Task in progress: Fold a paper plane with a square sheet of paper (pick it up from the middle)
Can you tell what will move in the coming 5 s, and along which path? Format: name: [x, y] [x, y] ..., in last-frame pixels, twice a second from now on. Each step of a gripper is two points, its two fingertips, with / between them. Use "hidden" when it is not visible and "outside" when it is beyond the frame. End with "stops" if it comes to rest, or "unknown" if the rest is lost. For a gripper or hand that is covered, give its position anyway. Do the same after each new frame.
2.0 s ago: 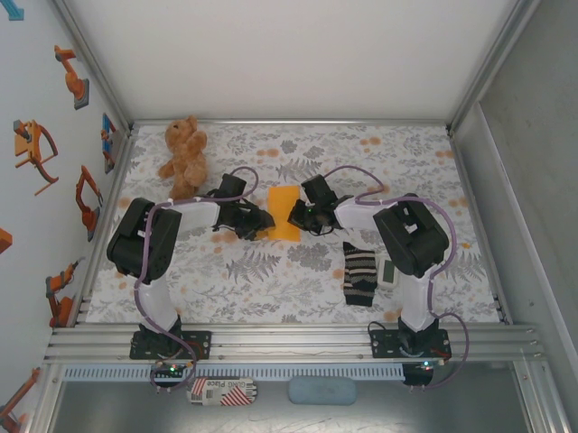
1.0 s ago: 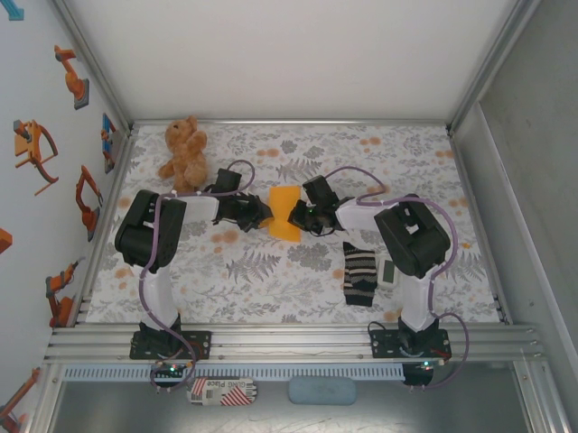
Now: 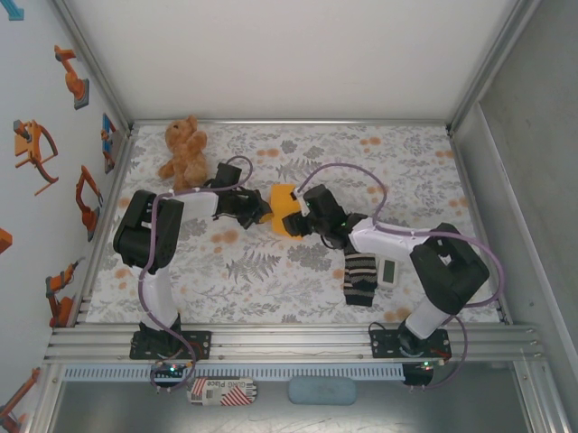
robot's left gripper: [273, 216]/[273, 216] [273, 216]/[273, 216] [273, 216]/[273, 216] [272, 216]/[272, 216] [258, 206]/[263, 200] [274, 204]/[276, 202] [273, 212]/[274, 211] stops
robot's right gripper: [287, 219]/[304, 211] [277, 236]/[289, 222] [280, 232]/[288, 222] [276, 228]/[279, 223] [275, 232]/[275, 232] [273, 240]/[273, 239] [274, 235]/[274, 235] [278, 222]/[278, 222] [279, 230]/[279, 230] stops

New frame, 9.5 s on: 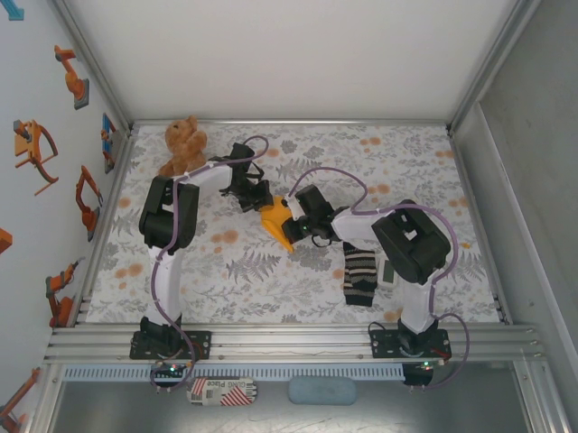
robot's left gripper: [273, 208]/[273, 208] [270, 205]/[272, 204] [269, 218]/[272, 215] [277, 223]/[278, 222] [275, 226]/[276, 226] [275, 228]/[276, 227] stops
robot's right gripper: [284, 229]/[284, 229] [284, 229]/[284, 229] [284, 229]/[284, 229] [284, 229]/[284, 229] [284, 229]/[284, 229] [284, 229]/[284, 229] [283, 229]/[284, 229] [283, 229]/[283, 229] [282, 226]/[290, 225] [286, 215]/[289, 215] [277, 240]/[277, 240]

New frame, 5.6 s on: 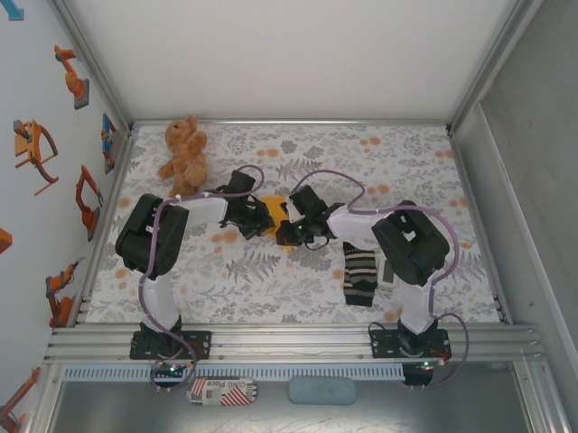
robot's left gripper: [273, 230]/[273, 229] [273, 230]/[273, 229] [272, 230]/[273, 230] [272, 231]/[273, 230] [272, 230]/[273, 230] [272, 230]/[273, 229] [272, 221]/[273, 220] [280, 231]/[281, 230] [278, 233]/[279, 233] [263, 224]/[263, 224] [242, 209]/[244, 208]
robot's right gripper: [277, 241]/[277, 241] [277, 243]/[277, 243] [279, 244]/[279, 244] [286, 250]/[286, 250] [290, 246]/[290, 246] [280, 240]/[281, 240] [283, 242]/[284, 242] stops

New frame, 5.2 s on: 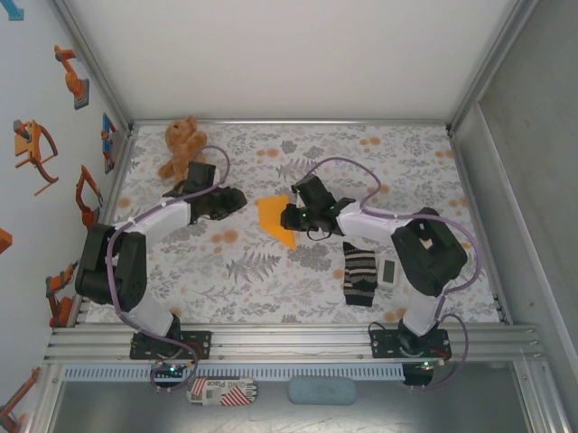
orange paper sheet: [276, 218] [276, 218] [275, 218] [275, 218] [276, 218] [277, 217] [275, 212] [270, 206] stops
robot's left gripper: [239, 205]/[245, 202] [250, 219]/[258, 212] [260, 229]/[268, 222] [262, 227]/[269, 220] [266, 223]/[272, 218] [269, 223]/[272, 219] [270, 216]/[270, 215] [264, 209]/[264, 209] stops
robot's right gripper: [282, 221]/[284, 221] [282, 220]/[285, 221] [285, 227]/[288, 228] [285, 226]/[288, 227] [285, 226]/[288, 227] [285, 225]/[288, 226] [290, 207]/[300, 209] [282, 224]/[294, 220] [274, 224]/[282, 220] stops

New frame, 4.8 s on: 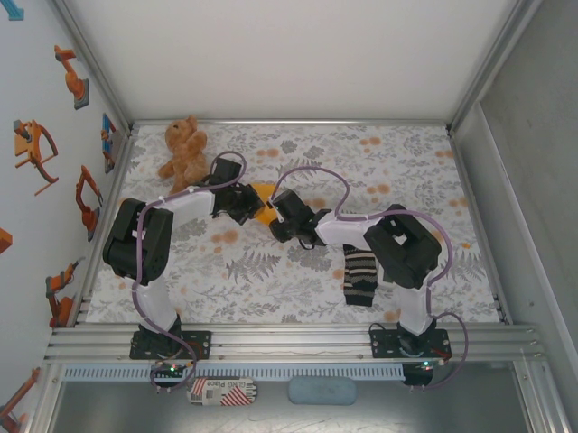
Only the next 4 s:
robot's left gripper: [263, 209]/[263, 209] [262, 210]/[263, 208] [250, 204]/[256, 197] [251, 214]/[253, 211] [257, 214]/[260, 211] [256, 218]/[259, 213] [255, 218]/[259, 214] [255, 218]/[259, 214] [252, 214]/[256, 210]

